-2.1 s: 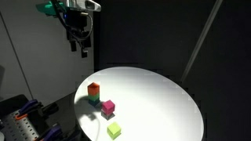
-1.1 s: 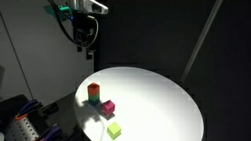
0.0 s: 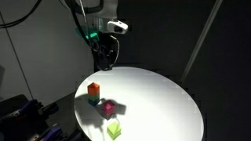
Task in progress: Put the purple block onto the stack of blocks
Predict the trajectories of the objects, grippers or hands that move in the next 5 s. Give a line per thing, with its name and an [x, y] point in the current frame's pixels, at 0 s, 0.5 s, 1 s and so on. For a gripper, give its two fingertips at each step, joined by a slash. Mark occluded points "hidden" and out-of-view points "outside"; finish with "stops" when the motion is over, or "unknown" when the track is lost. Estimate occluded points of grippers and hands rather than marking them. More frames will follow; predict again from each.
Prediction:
gripper: [109, 70]/[101, 62] [114, 77]/[106, 68] [115, 83]/[108, 75] [116, 89]/[107, 80] [117, 94]/[108, 86] [115, 99]/[106, 91] [112, 101]/[104, 92] stops

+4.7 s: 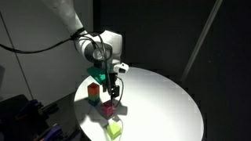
purple block: [108, 107] [108, 107] [108, 107] [108, 107] [108, 107] [108, 107] [108, 107] [108, 106] [109, 103] [110, 97] [110, 89]
gripper: [113, 101]/[105, 92] [113, 103]/[106, 94] [113, 105]/[105, 96] [113, 106]/[106, 98] [113, 108]/[106, 99] [113, 110]/[105, 101] [111, 110]/[107, 105] [111, 109]/[106, 104] [112, 105]/[107, 100] [113, 99]/[108, 95] [114, 90]/[108, 86]

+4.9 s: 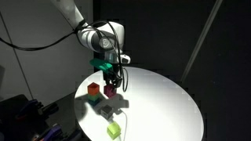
purple block: [110, 91] [109, 83] [106, 78] [102, 76] [99, 76] [95, 77] [93, 78] [92, 79] [93, 81] [93, 82] [93, 83]
gripper: [113, 92]/[108, 88] [113, 84]/[107, 81] [110, 80]/[104, 77] [106, 77]/[101, 74] [103, 76]/[97, 74] [99, 78]/[93, 75] [97, 79]/[91, 76] [96, 80]/[90, 77] [96, 81]/[90, 79] [96, 82]/[91, 79] [99, 82]/[89, 78]

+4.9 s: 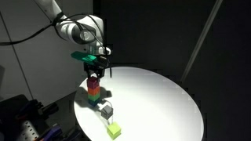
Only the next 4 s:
gripper: [98, 82]/[90, 79] [99, 83]/[89, 78] [100, 80]/[90, 75] [101, 77]/[91, 71] [105, 78]/[95, 71] [107, 77]/[98, 71] stops

